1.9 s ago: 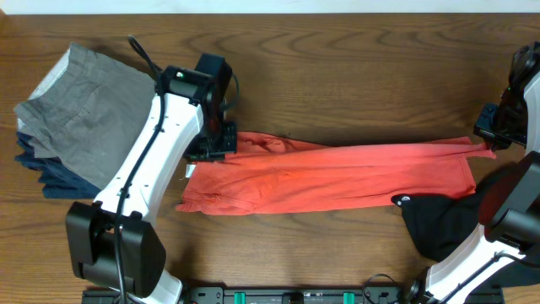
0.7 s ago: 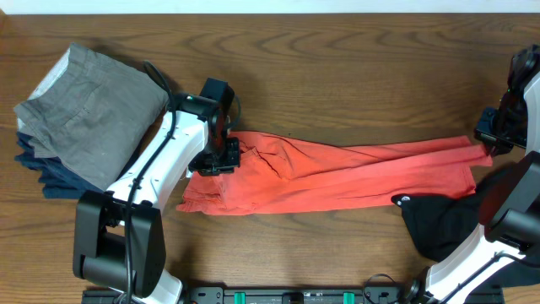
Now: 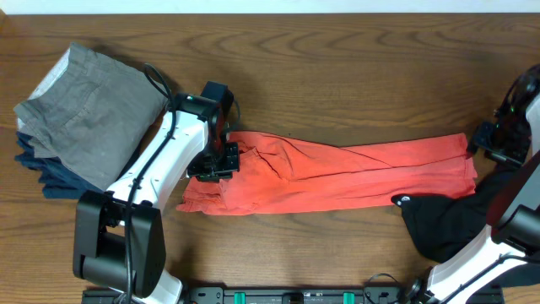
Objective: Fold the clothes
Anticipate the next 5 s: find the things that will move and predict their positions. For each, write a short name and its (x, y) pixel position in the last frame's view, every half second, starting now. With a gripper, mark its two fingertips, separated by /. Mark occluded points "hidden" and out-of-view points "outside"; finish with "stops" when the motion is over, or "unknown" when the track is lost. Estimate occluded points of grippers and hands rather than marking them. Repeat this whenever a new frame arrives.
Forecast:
red t-shirt: (317, 175) (317, 175) (317, 175) (321, 174) (337, 169) (328, 169) (316, 169) stops
robot's left gripper: (221, 180)/(228, 180) (188, 172)/(228, 166) (173, 172)/(213, 161) stops
robot's right gripper: (469, 158)/(495, 169) (451, 160)/(475, 170) (449, 157)/(462, 162) (461, 166)/(461, 166) (467, 143)/(467, 143) (407, 145)/(407, 145) (366, 161)/(368, 161) (339, 161)/(356, 162) (339, 158)/(361, 159) (343, 167)/(355, 168) (357, 161)/(357, 161)

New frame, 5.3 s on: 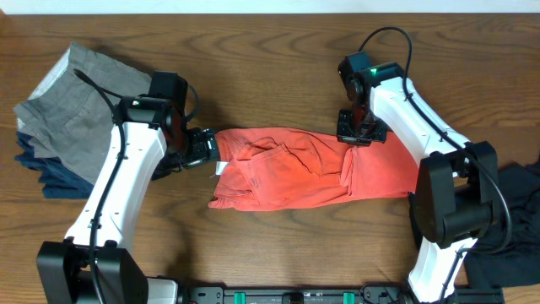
red t-shirt: (312, 168) (312, 168) (313, 168) (314, 168) (314, 168) (314, 168) (322, 175) (280, 171) (270, 165) (280, 166) (287, 170)
robot's left gripper: (172, 170)/(213, 157) (172, 170)/(213, 157) (175, 168)/(216, 157) (221, 168)/(252, 167) (221, 167)/(251, 170) (229, 169)/(253, 171) (241, 189)/(242, 189) (202, 170)/(203, 170) (200, 153)/(201, 153) (249, 152)/(250, 152) (300, 162)/(300, 162)
robot's right gripper: (355, 145)/(355, 145) (344, 142)/(365, 145) (383, 145)/(410, 152) (413, 143)/(446, 155) (412, 143)/(445, 155) (411, 142)/(444, 155) (410, 142)/(443, 155) (375, 152)/(394, 155) (351, 174)/(367, 176) (336, 178)/(352, 179) (331, 181)/(347, 181)

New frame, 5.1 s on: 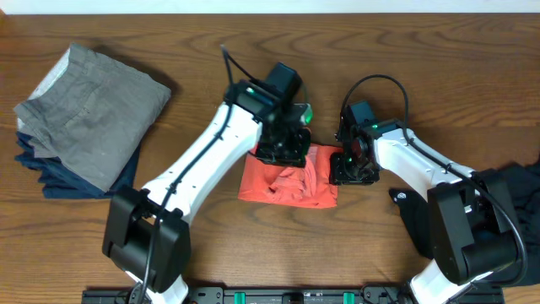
robot's left gripper: (304, 165)/(305, 165) (307, 163)/(319, 166) (245, 126)/(256, 125) (237, 147)/(248, 146) (257, 161)/(267, 160) (258, 162)/(268, 162) (257, 162)/(268, 162) (255, 161)/(262, 161) (232, 160)/(252, 156) (240, 111)/(272, 111) (248, 131)/(265, 131)
robot's right gripper: (330, 181)/(347, 181) (342, 195)/(363, 196) (349, 137)/(374, 137) (305, 171)/(327, 161) (349, 157)/(365, 158) (333, 140)/(354, 140) (325, 167)/(343, 166) (342, 163)/(364, 163) (334, 131)/(362, 128) (331, 173)/(356, 173) (311, 207)/(336, 204)

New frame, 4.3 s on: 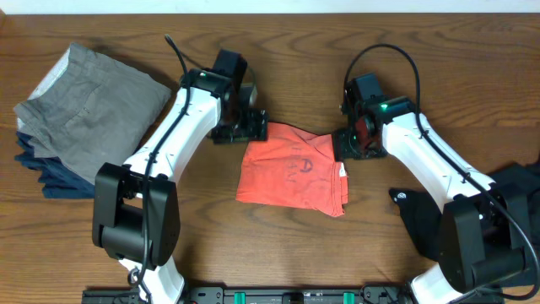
red t-shirt: (293, 169) (292, 170) (291, 171) (280, 162) (275, 165) (274, 166) (274, 167) (276, 172) (232, 137) (155, 94) (131, 100)
robot's left gripper: (239, 138)/(268, 137) (246, 115)/(271, 116) (253, 142)/(254, 142) (234, 185)/(235, 185) (223, 196)/(247, 194) (223, 119)/(260, 124) (238, 122)/(267, 128) (271, 146)/(280, 146) (248, 124)/(250, 124) (141, 68)/(143, 67) (60, 84)/(65, 81)
robot's right gripper: (335, 153)/(361, 152) (318, 193)/(343, 192) (313, 212)/(337, 210) (330, 141)/(358, 142) (338, 152)/(368, 149) (342, 159)/(374, 159) (340, 165)/(373, 165) stops

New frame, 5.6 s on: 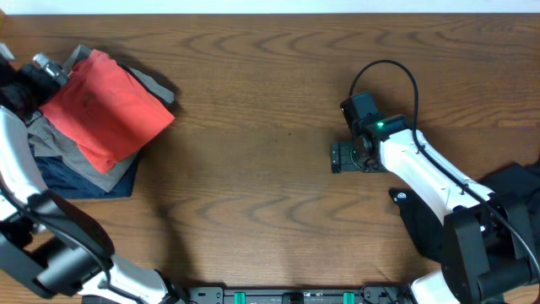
robot's left gripper: (35, 94)/(64, 66) (163, 94)/(200, 83) (182, 173)/(224, 165) (179, 184)/(222, 181) (157, 193)/(204, 197) (154, 195)/(202, 199) stops
robot's right gripper: (337, 163)/(374, 163) (328, 145)/(365, 150) (357, 188)/(395, 204) (355, 193)/(393, 204) (391, 185)/(434, 195) (395, 186)/(438, 197) (399, 188)/(444, 196) (402, 169)/(451, 169) (389, 171)/(436, 167) stops

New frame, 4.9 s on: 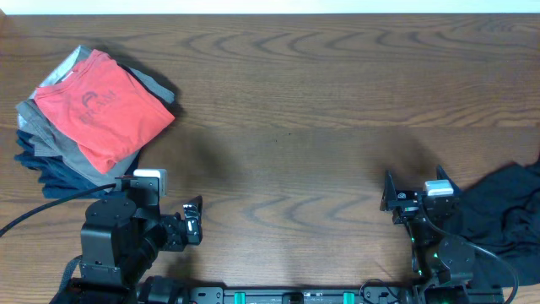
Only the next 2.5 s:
robot's left gripper: (154, 196)/(202, 199) (146, 202)/(194, 204) (155, 178)/(199, 178) (156, 172)/(199, 172) stops

